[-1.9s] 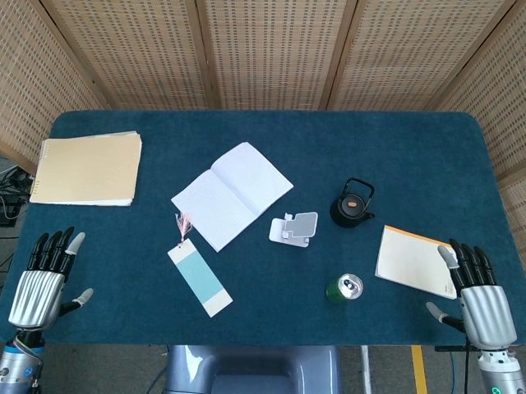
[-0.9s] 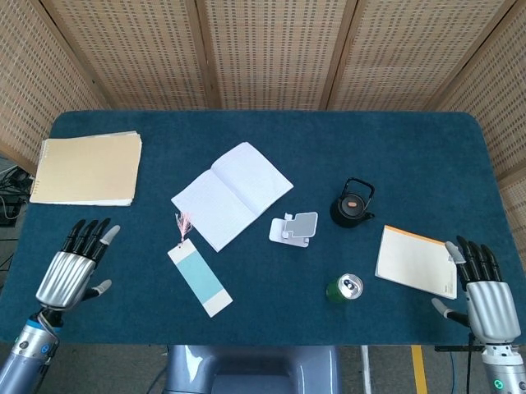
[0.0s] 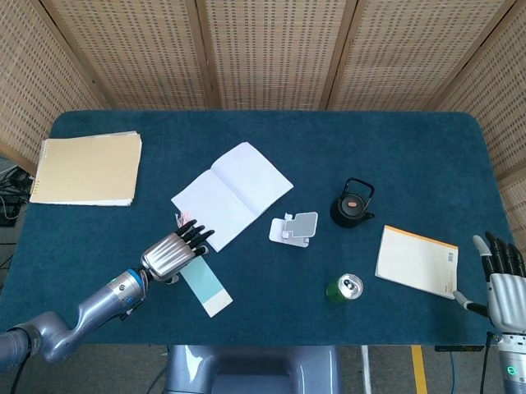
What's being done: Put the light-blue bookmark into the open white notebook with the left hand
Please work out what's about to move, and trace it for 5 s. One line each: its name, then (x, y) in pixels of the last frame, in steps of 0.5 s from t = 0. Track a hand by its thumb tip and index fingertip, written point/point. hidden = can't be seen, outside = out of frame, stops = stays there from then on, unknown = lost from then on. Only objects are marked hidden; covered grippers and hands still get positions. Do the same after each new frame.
light-blue bookmark with pink tassel: (200, 277) (200, 277) (200, 277) (200, 277) (200, 277) (200, 277) (201, 275) (203, 261) (202, 235) (198, 208) (197, 190)
left robot hand: (178, 277)/(206, 250) (186, 282)/(212, 259) (190, 284)/(215, 263) (192, 284)/(217, 264) (193, 284)/(217, 265) (193, 284)/(217, 266) (194, 283)/(218, 264) (196, 269)/(219, 251) (196, 243)/(217, 224) (193, 217)/(211, 195) (190, 199)/(207, 176)

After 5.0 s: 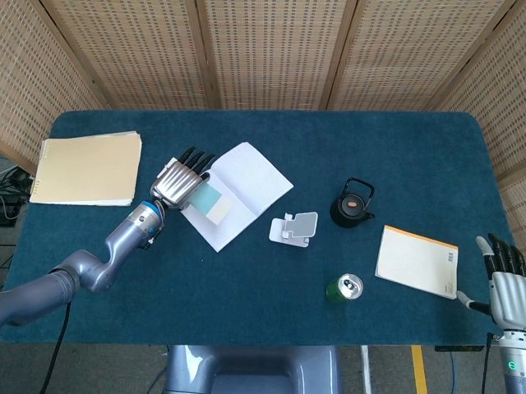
light-blue bookmark with pink tassel: (197, 190) (205, 185) (213, 188) (218, 201) (217, 202) (219, 200) (223, 198) stops
left robot hand: (190, 199)/(207, 176) (197, 194)/(215, 170) (207, 197)/(225, 174) (215, 209)/(234, 188) (215, 210)/(233, 190) (217, 208)/(235, 188) (220, 206)/(238, 184) (217, 209)/(243, 179) (211, 222)/(243, 187) (207, 227)/(238, 197) (208, 226)/(235, 202)

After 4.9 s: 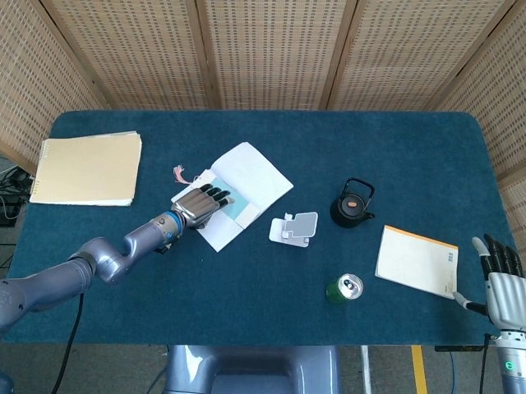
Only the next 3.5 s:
left robot hand: (205, 225)/(233, 200) (216, 230)/(242, 209) (208, 225)/(233, 206) (208, 226)/(232, 208) (207, 226)/(231, 208) (207, 226)/(231, 207) (213, 207)/(234, 186) (170, 222)/(179, 174)

